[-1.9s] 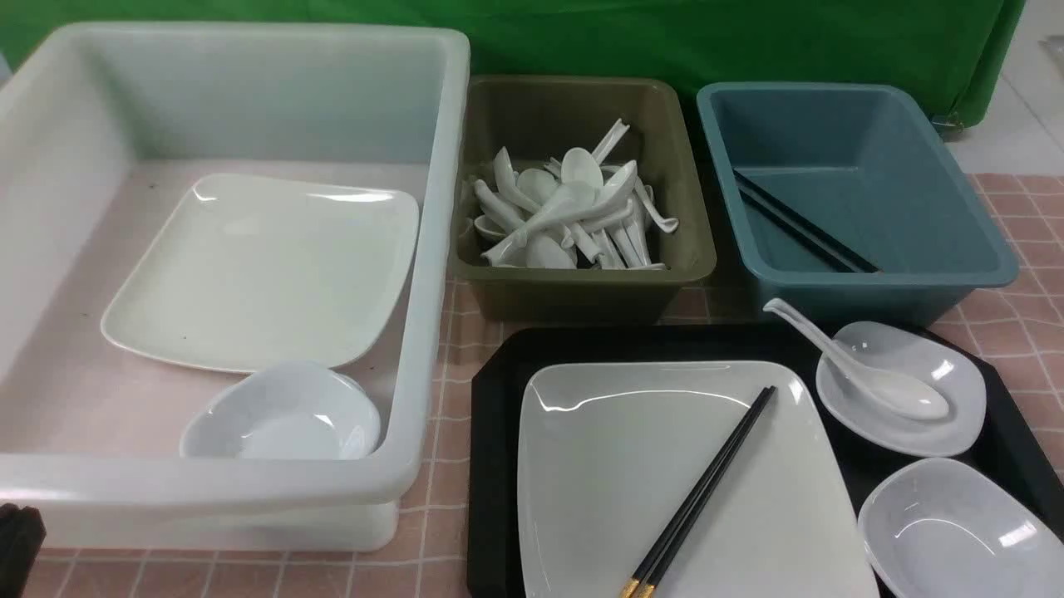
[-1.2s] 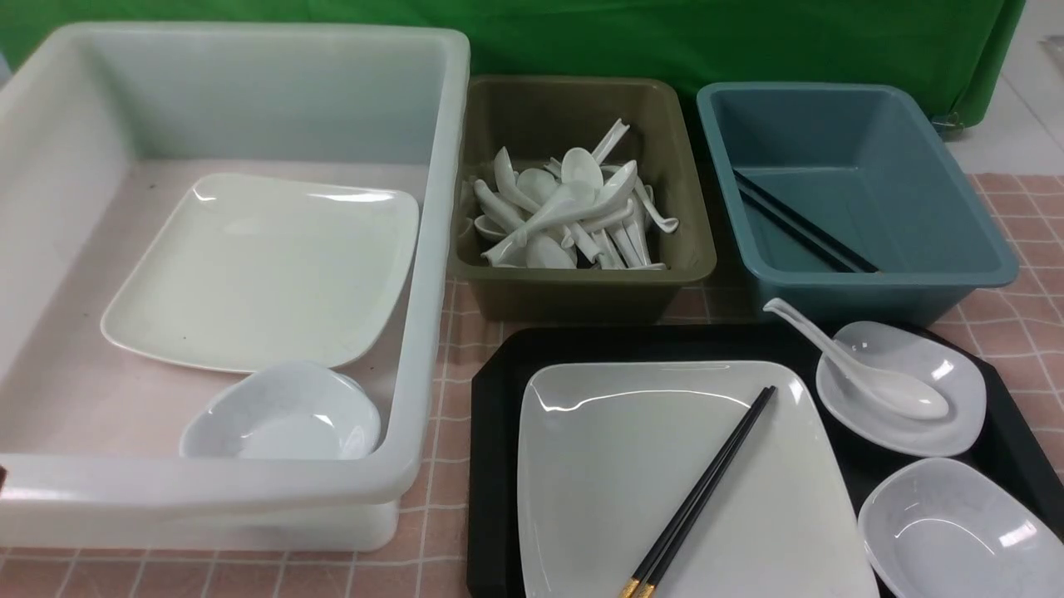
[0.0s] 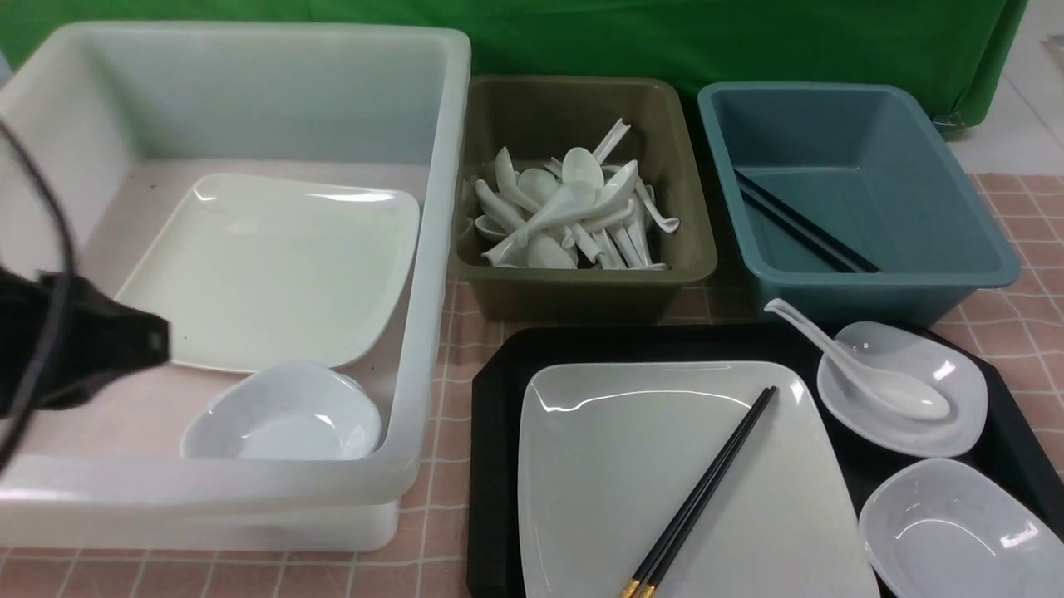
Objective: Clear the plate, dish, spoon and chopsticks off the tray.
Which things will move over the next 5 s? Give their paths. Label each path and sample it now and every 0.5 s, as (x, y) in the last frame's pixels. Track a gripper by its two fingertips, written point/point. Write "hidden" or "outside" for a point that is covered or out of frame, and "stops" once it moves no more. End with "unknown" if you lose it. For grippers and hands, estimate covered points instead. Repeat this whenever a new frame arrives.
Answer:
white soup spoon: (868, 369) (871, 369) (875, 370) (875, 374) (872, 387) (866, 355) (723, 256) (614, 175) stops
black chopsticks with gold ends: (698, 497) (698, 497) (698, 497) (698, 497) (698, 497) (698, 497) (698, 497) (698, 497) (698, 497) (698, 497) (747, 385)
robot's left gripper: (163, 334)/(166, 334) (461, 301)/(461, 301) (581, 278)/(581, 278) (571, 271)/(573, 272) (571, 271)/(573, 272) (571, 223)/(572, 223) (478, 149)/(479, 150) (487, 247)/(488, 248) (643, 546)/(648, 551) (626, 559)/outside (642, 575)/(653, 586)
robot's right gripper: outside (942, 384)/(969, 375) (779, 354)/(830, 333) (759, 349)/(809, 327) (794, 328)/(803, 324) (768, 251)/(779, 246) (651, 26)/(662, 25) (600, 123)/(643, 113) (996, 159)/(1001, 157) outside outside

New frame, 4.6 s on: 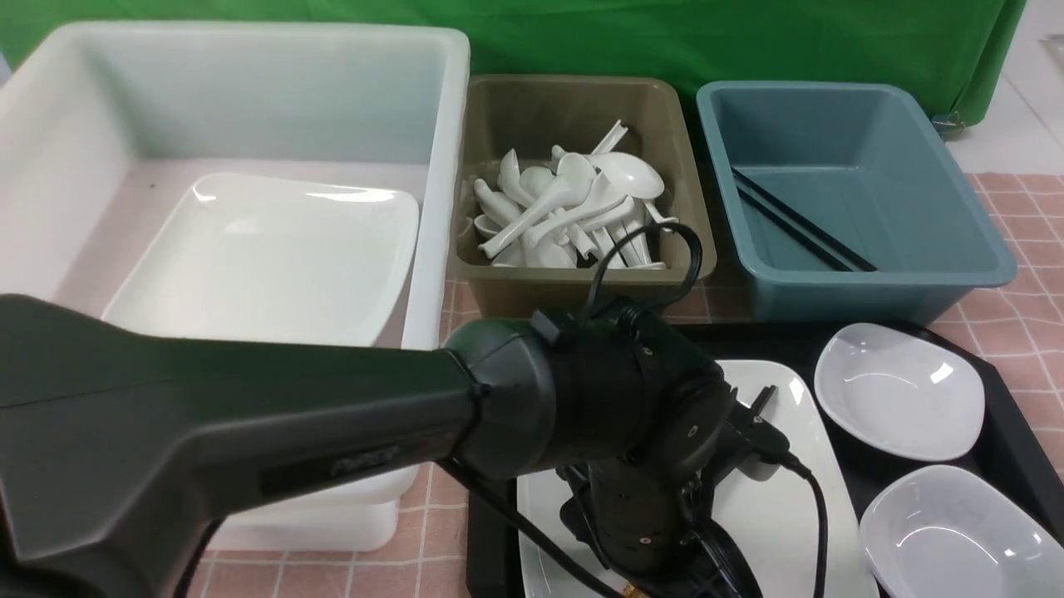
black chopsticks with gold ends: (698, 497) (760, 357) (821, 217) (883, 76) (870, 103) (837, 192) (851, 221) hidden (851, 221) hidden (851, 221)
robot's left gripper: (627, 560)/outside (655, 558)/(667, 569) (778, 332)/(792, 342) (858, 132)/(872, 137) (838, 174)/(849, 178) (778, 214)/(826, 233) (768, 190)/(769, 191) (886, 467)/(897, 478) (915, 439)/(970, 486) (826, 439)/(839, 453) (699, 378)/(700, 379)
robot's right gripper: outside outside outside outside outside outside outside outside outside outside outside/(1025, 561)

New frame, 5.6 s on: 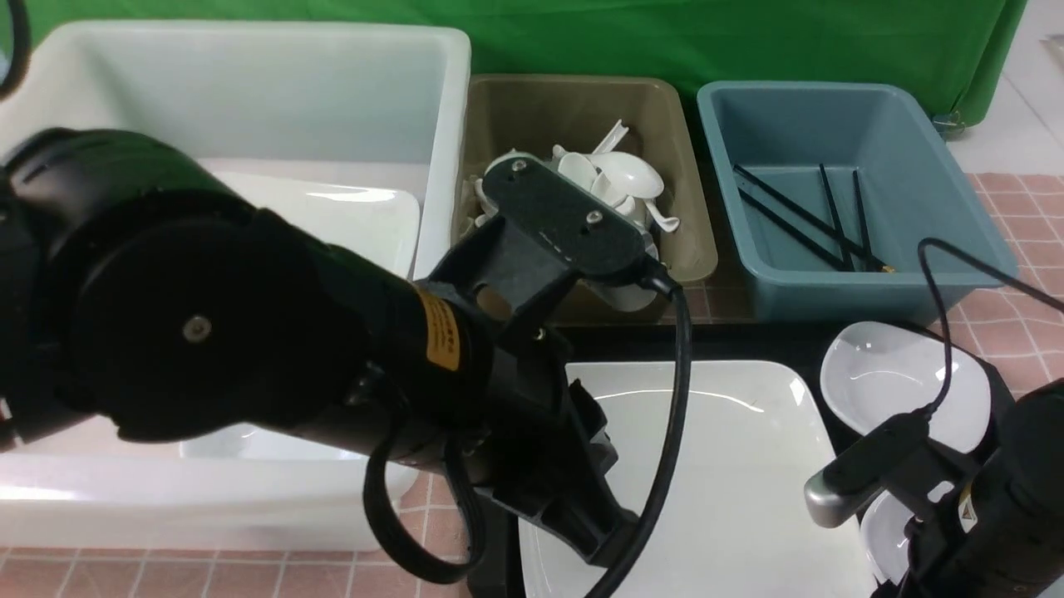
small white dish: (904, 389) (904, 389) (904, 389) (904, 389) (904, 389) (904, 389) (904, 389) (904, 389) (911, 390) (943, 394) (740, 281)
small white dish: (964, 542) (977, 545) (868, 372) (322, 191) (308, 354) (274, 419) stops
robot's left gripper: (601, 453)/(603, 455) (601, 455)/(602, 456) (396, 251)/(398, 252) (11, 217)/(13, 217) (21, 285)/(23, 285) (33, 281)/(35, 281) (232, 305)/(234, 306) (550, 413)/(552, 414) (557, 434)/(558, 435) (568, 410)/(569, 411) (510, 215)/(512, 216)
robot's right gripper: outside/(944, 596) outside (872, 327)/(880, 320) (304, 214)/(313, 207) (279, 370)/(288, 361) (238, 378)/(282, 333) (679, 94)/(683, 91) (914, 461)/(968, 420) (869, 472)/(913, 427) (894, 437)/(907, 423) (734, 258)/(741, 252)

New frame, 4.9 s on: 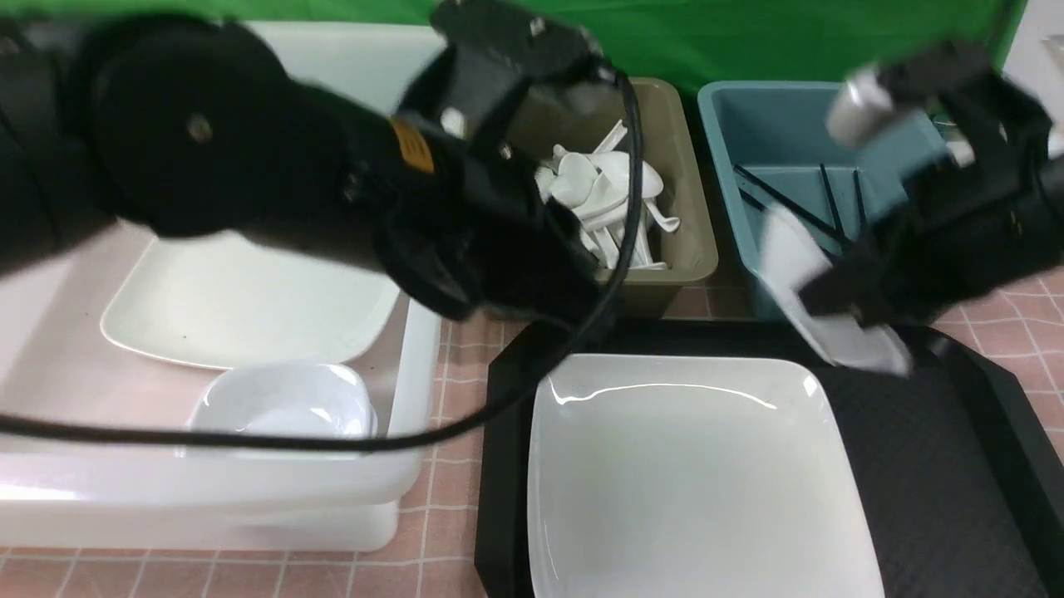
small white dish: (830, 292) (382, 234) (306, 369) (275, 408) (269, 415) stops
large white square plate: (698, 487) (698, 487) (698, 487) (698, 487) (698, 487) (698, 487) (698, 487) (699, 481) (701, 467) (701, 385) (671, 205)
robot's left gripper: (577, 257)/(579, 259) (21, 136)/(23, 136) (30, 280)/(33, 280) (34, 264)/(38, 264) (241, 288)/(244, 289) (325, 343)/(327, 344) (327, 344)/(329, 345) (505, 455)/(507, 457) (530, 441)/(532, 443) (430, 307)/(433, 308) (272, 227)/(275, 227)
robot's right gripper: (799, 297)/(806, 291) (357, 249)/(364, 240) (274, 377)/(281, 369) (212, 397)/(263, 347) (641, 80)/(645, 78) (1017, 493)/(1024, 492) (870, 596)/outside (845, 594)/outside (860, 586)/(878, 593) (908, 470)/(918, 472) (929, 281)/(938, 285)

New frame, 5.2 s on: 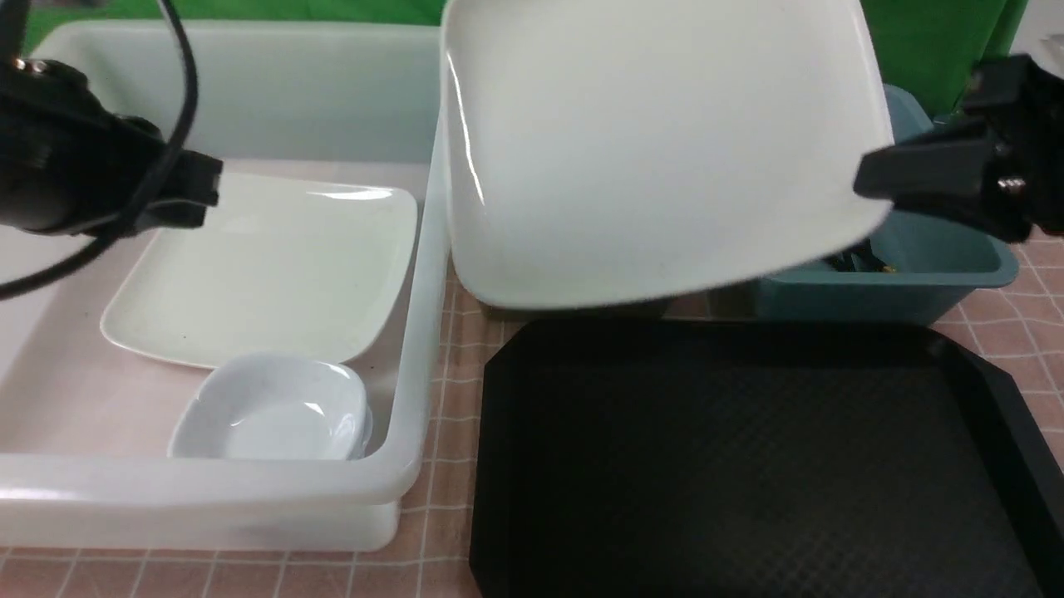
large white square plate: (658, 133) (375, 93) (272, 107) (291, 158) (279, 244) (254, 266) stops
robot's left gripper: (196, 199)/(199, 199) (76, 137)/(79, 136) (13, 134)/(16, 133) (12, 132)/(15, 131) (9, 126)/(13, 125) (40, 140)/(43, 140) (331, 234)/(334, 235) (229, 362)/(232, 363) (143, 486)/(145, 487) (119, 460)/(122, 462) (27, 498)/(30, 498)
robot's right gripper: (863, 174)/(870, 180) (470, 105)/(478, 111) (406, 167)/(414, 173) (404, 184)/(417, 195) (397, 170)/(420, 188) (563, 58)/(567, 59) outside outside outside outside outside

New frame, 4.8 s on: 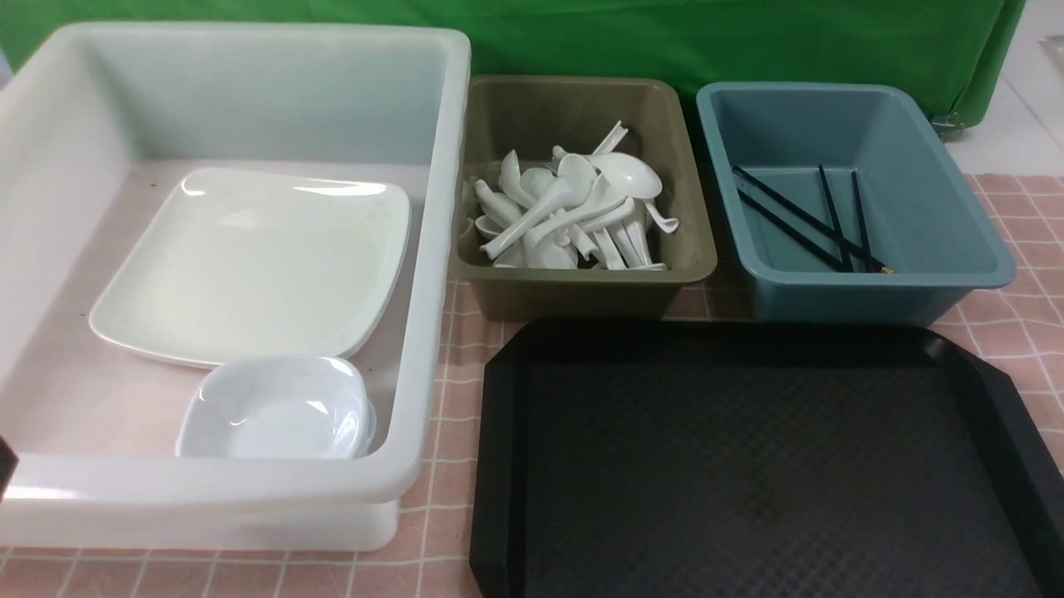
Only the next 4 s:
robot's left gripper: outside (46, 525)/(50, 526) stops

